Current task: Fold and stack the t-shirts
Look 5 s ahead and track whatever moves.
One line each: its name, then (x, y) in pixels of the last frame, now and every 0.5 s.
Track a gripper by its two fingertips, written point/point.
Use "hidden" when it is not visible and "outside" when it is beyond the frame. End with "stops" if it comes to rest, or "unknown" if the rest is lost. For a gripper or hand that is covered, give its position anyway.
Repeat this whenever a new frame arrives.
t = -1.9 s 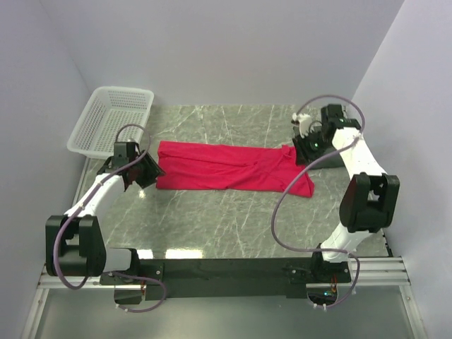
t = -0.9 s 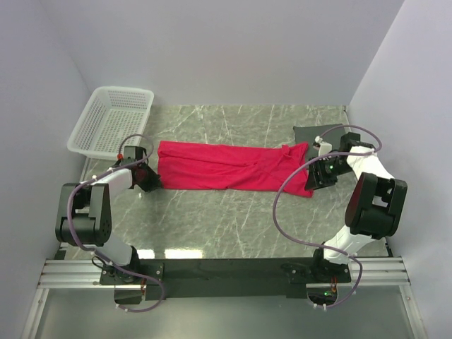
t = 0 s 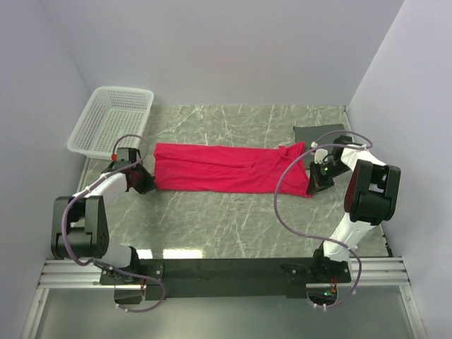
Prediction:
red t-shirt: (233, 169) (235, 177) (237, 184) (237, 185) (237, 185) (236, 187) (230, 192) (225, 193) stops
robot's left gripper: (156, 186)/(156, 186) (153, 198)/(153, 198) (156, 208)/(161, 202) (151, 178)/(159, 171) (152, 175)/(160, 170) (154, 177)/(154, 177) (142, 197)/(142, 197) (127, 191)/(135, 178) (139, 170)/(149, 160) (171, 166)/(183, 160) (186, 174)/(198, 169)
robot's right gripper: (308, 193)/(308, 193) (314, 196)/(314, 196) (321, 200)/(326, 199) (308, 177)/(313, 177) (300, 177)/(305, 176) (299, 176)/(304, 176) (295, 172)/(300, 172) (272, 148)/(279, 147) (277, 149)/(283, 150) (280, 151)/(280, 152) (288, 163)/(288, 163)

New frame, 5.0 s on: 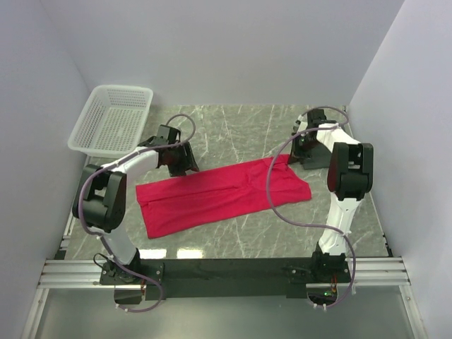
robot's left gripper: (186, 174)/(198, 170) (195, 154)/(208, 152) (207, 152)/(220, 153) (200, 165)/(213, 165) (195, 170)/(208, 169) (194, 170)/(207, 169) (193, 171)/(206, 169) (194, 171)/(206, 170) (215, 155)/(226, 158) (229, 165)/(237, 170) (233, 168)/(233, 168)
robot's right gripper: (288, 163)/(288, 163) (287, 162)/(291, 162) (271, 156)/(276, 153) (268, 164)/(274, 161) (269, 172)/(274, 168) (273, 165)/(278, 160) (281, 158)/(283, 157) (277, 155)/(278, 154) (284, 161)/(286, 160) (289, 166)/(291, 166) (290, 166)/(292, 166)

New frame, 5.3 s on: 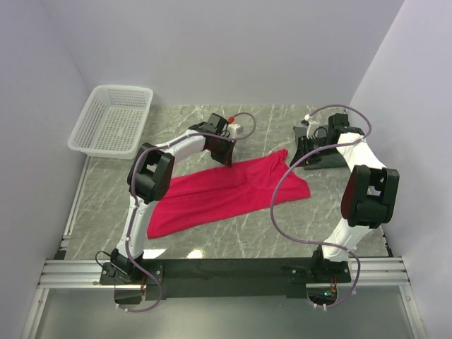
red t-shirt: (222, 193) (203, 181) (189, 175) (189, 174) (201, 169) (212, 163) (212, 163) (212, 163) (212, 163) (215, 165) (227, 170)
robot's left gripper: (230, 166)/(230, 166) (191, 147)/(191, 147) (183, 135)/(191, 134) (140, 105)/(164, 100) (137, 133)/(161, 127) (143, 146)/(165, 139) (150, 180)/(168, 172) (136, 182)/(156, 171) (122, 185)/(141, 170) (120, 188)/(139, 173) (134, 190)/(151, 177)
robot's right gripper: (290, 166)/(293, 165) (291, 166)/(294, 166) (265, 150)/(271, 151) (254, 145)/(260, 149) (258, 143)/(258, 143) (274, 118)/(279, 121) (259, 145)/(266, 140) (215, 217)/(206, 201) (194, 225)/(186, 214) (190, 224)/(188, 220) (223, 231)/(223, 231)

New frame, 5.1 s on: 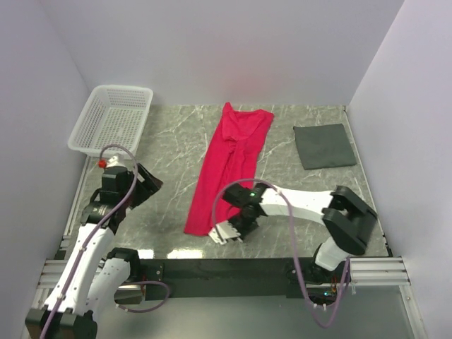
red t-shirt: (229, 172) (234, 175) (240, 178) (240, 178) (240, 178) (240, 178) (240, 178) (240, 178) (240, 178) (240, 175) (240, 167)
robot's left gripper: (145, 194)/(161, 182) (178, 208)/(192, 198) (192, 217)/(208, 212) (198, 236)/(212, 233) (202, 240)/(217, 242) (205, 249)/(219, 248) (208, 246)/(218, 245) (209, 244)/(215, 243) (215, 242)/(215, 242) (213, 228)/(213, 228) (221, 205)/(221, 205)
robot's right gripper: (240, 234)/(240, 234) (269, 240)/(266, 236) (276, 204)/(276, 196) (275, 244)/(270, 228) (264, 246)/(257, 232) (265, 246)/(259, 233) (267, 245)/(261, 234) (266, 243)/(262, 235) (264, 240)/(263, 239) (260, 233)/(260, 233) (260, 210)/(260, 210)

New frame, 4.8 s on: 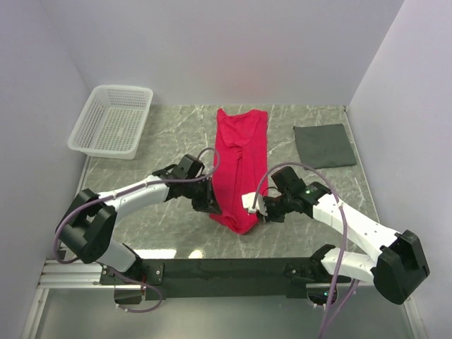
red t-shirt: (240, 169) (240, 161) (240, 155) (240, 154) stops
robot's left gripper: (221, 213)/(221, 213) (220, 183)/(220, 183) (218, 160)/(218, 160) (221, 153)/(221, 153) (223, 148)/(223, 148) (222, 143)/(222, 143) (217, 135)/(223, 129) (205, 153)/(213, 150) (206, 181)/(214, 179) (210, 179)/(216, 179) (212, 185)/(214, 185)
robot's right gripper: (259, 219)/(259, 219) (260, 189)/(260, 189) (259, 168)/(259, 168) (258, 162)/(258, 162) (261, 158)/(261, 158) (260, 152)/(260, 152) (260, 147)/(266, 144) (269, 166)/(272, 158) (267, 196)/(269, 186) (267, 190)/(272, 184) (268, 188)/(274, 185)

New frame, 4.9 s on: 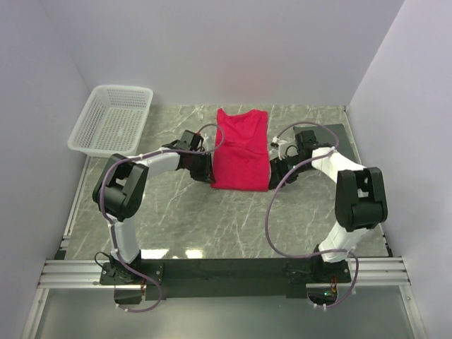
red t-shirt: (240, 150) (240, 150) (240, 152) (239, 158) stops
robot's left gripper: (213, 182)/(215, 182) (213, 187)/(215, 186) (215, 187)/(215, 187) (212, 197)/(213, 197) (202, 173)/(209, 174) (198, 162)/(212, 180) (211, 180)/(215, 202) (217, 185)/(219, 204) (216, 191)/(217, 199) (218, 193)/(218, 194) (217, 194)/(218, 194)
robot's right gripper: (269, 188)/(275, 184) (264, 187)/(268, 186) (265, 189)/(265, 189) (269, 193)/(269, 193) (274, 190)/(279, 179) (269, 200)/(264, 181) (270, 204)/(267, 186) (269, 203)/(266, 185) (270, 199)/(267, 182) (268, 203)/(265, 187) (265, 201)/(264, 194)

